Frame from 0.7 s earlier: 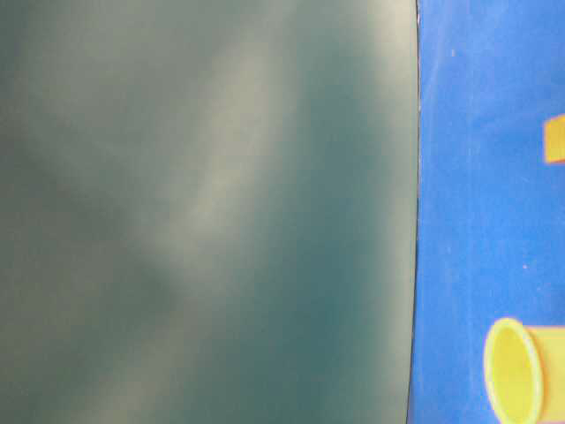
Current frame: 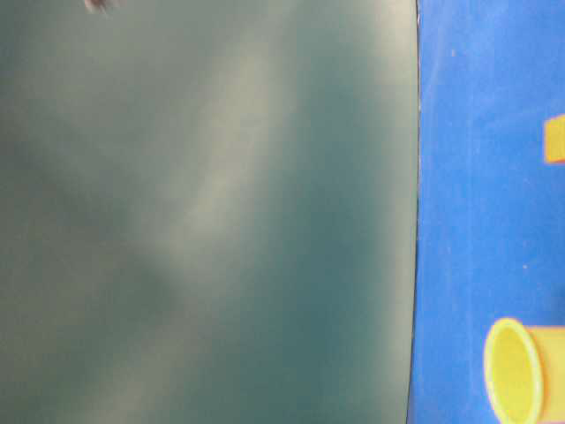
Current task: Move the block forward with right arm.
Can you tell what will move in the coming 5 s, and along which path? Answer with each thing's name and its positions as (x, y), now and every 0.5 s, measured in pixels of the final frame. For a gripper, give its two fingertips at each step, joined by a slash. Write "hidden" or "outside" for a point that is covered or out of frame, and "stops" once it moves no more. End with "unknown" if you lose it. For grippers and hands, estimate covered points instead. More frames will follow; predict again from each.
orange block: (562, 139) (562, 139) (562, 139) (562, 139) (562, 139) (562, 139) (562, 139) (563, 140) (563, 139) (501, 120) (395, 96)
black robot gripper: (109, 3)/(99, 7) (239, 55)/(231, 61) (351, 87)/(339, 95) (442, 93)/(417, 105) (534, 113)/(501, 133) (560, 127)/(525, 150) (558, 129)/(524, 151) (563, 133)/(548, 152) (563, 139)/(558, 156) (509, 123)/(491, 139) (407, 101)/(381, 120)

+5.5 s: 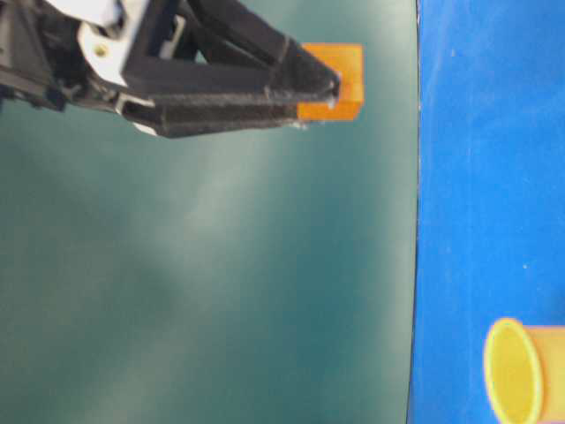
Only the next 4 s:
orange block: (329, 82) (285, 30) hidden hidden hidden hidden hidden hidden hidden
black robot gripper: (338, 87)/(314, 113) (300, 32)/(272, 61) outside outside outside outside outside outside outside

